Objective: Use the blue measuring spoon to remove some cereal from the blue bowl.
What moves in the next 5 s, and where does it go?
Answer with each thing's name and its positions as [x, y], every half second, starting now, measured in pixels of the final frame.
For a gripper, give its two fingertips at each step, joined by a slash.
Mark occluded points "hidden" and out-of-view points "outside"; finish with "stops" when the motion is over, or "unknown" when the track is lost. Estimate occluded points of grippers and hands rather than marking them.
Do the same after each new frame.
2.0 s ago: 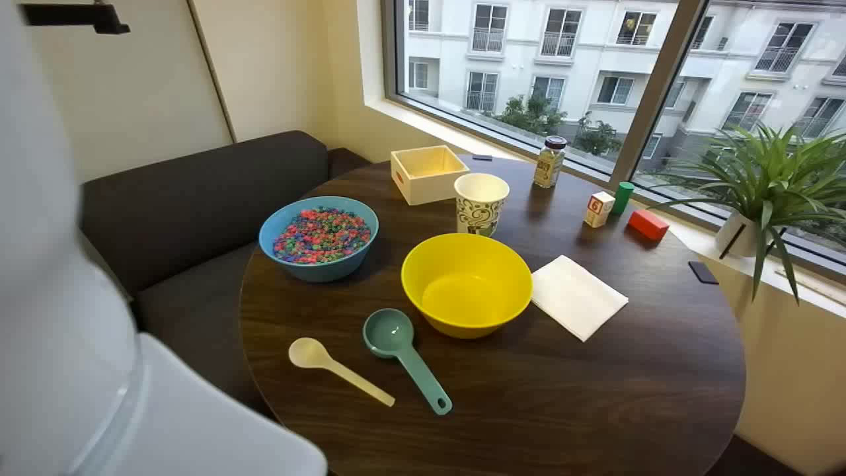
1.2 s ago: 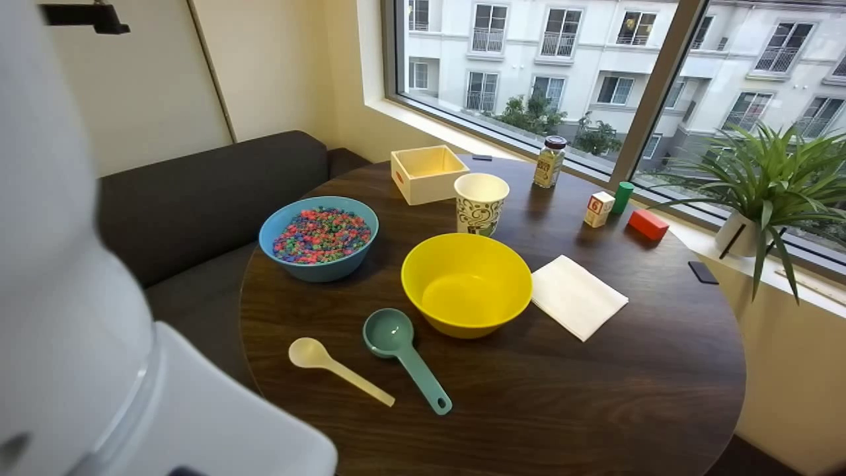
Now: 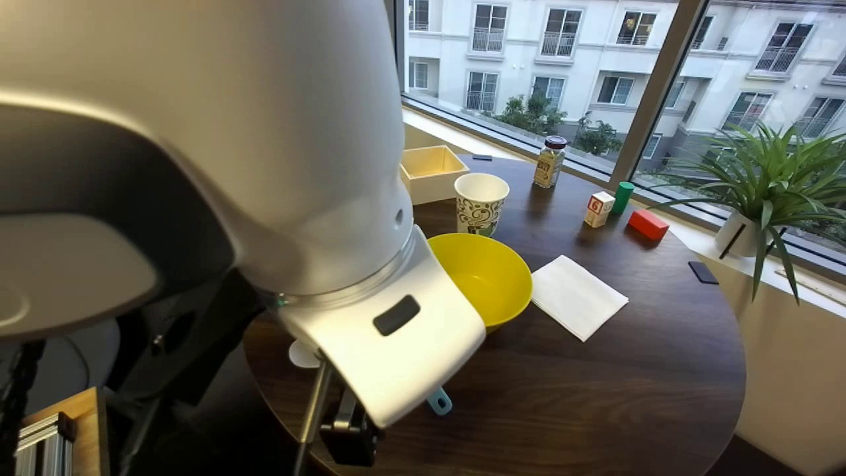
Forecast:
blue measuring spoon: [403, 356] [403, 356] hidden hidden [403, 356] [403, 356] [403, 354] [402, 349] [399, 327] [391, 284] [382, 241]
yellow bowl: [467, 284] [467, 284] [467, 284] [467, 284] [467, 284] [469, 284] [478, 284] [483, 283] [489, 283] [495, 282] [502, 282]
gripper: [376, 435]/[391, 343] [381, 430]/[397, 341] [379, 417]/[408, 335] [388, 422]/[422, 346] [407, 420]/[437, 353] [420, 399]/[441, 354] [423, 381]/[437, 350] [424, 372]/[432, 355] [416, 350]/[423, 334] [408, 310]/[414, 295] [403, 246]/[406, 232]

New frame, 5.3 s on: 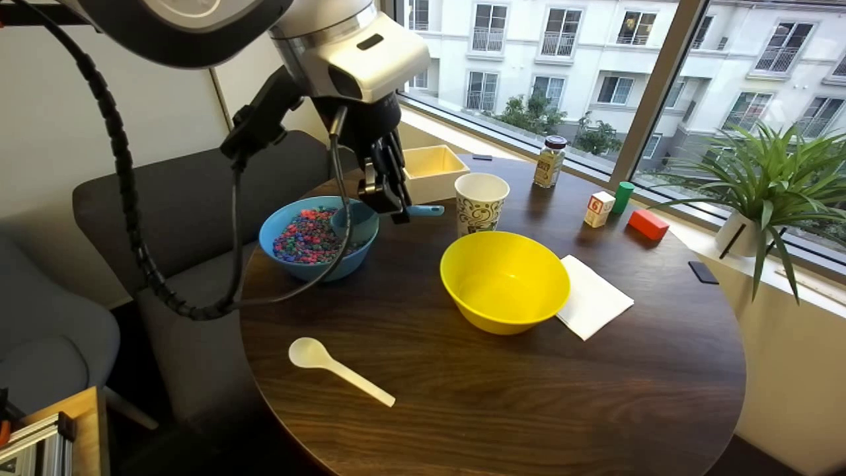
blue measuring spoon: [378, 218] [381, 210] [385, 203] [379, 204] [368, 212] [356, 220] [359, 219] [360, 219] [358, 220] stops
gripper: [404, 222]/[405, 209] [410, 195]/[408, 185] [408, 197]/[405, 187] [398, 194]/[394, 186] [376, 204]/[372, 199] [377, 205]/[373, 203] [379, 200]/[376, 199] [377, 200]/[374, 200] [375, 202]/[372, 202] stops

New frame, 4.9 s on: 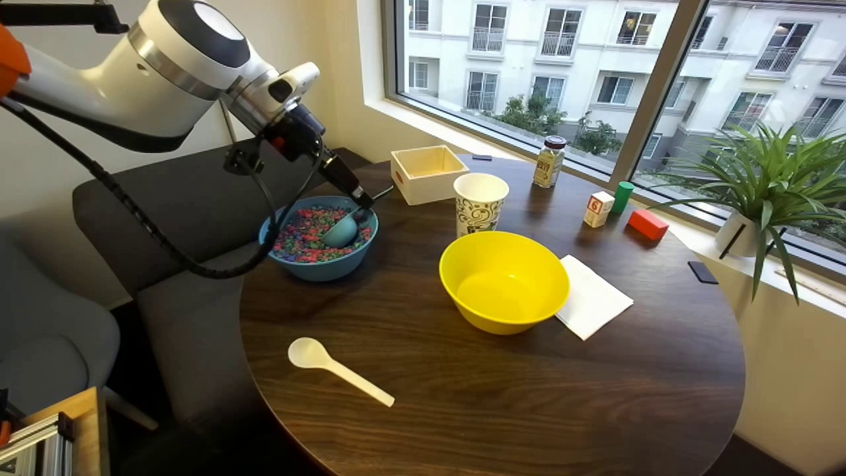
blue measuring spoon: [353, 221] [350, 221] [349, 219] [349, 219] [346, 217] [342, 214] [338, 207] [336, 198] [343, 207] [357, 251] [368, 291]
gripper: [371, 205]/[368, 204] [371, 206]/[368, 203] [371, 207]/[368, 203] [371, 207]/[368, 203] [372, 205]/[368, 200] [366, 205]/[362, 199] [360, 201]/[356, 194] [362, 188]/[359, 180] [368, 195]/[365, 184] [384, 252]/[384, 238] [394, 300]/[397, 284]

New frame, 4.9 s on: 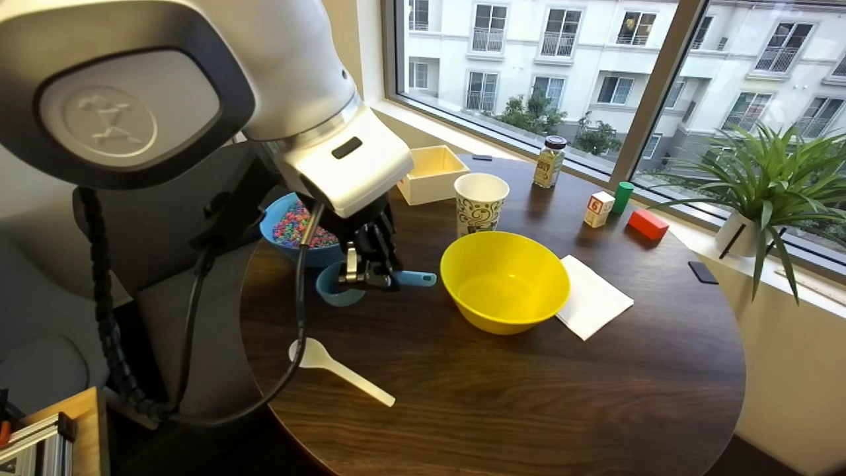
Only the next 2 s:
blue measuring spoon: [368, 283] [369, 310] [369, 324] stops
gripper: [393, 289]/[395, 273] [393, 323]/[397, 307] [390, 337]/[397, 317] [385, 339]/[401, 287] [372, 313]/[389, 257]

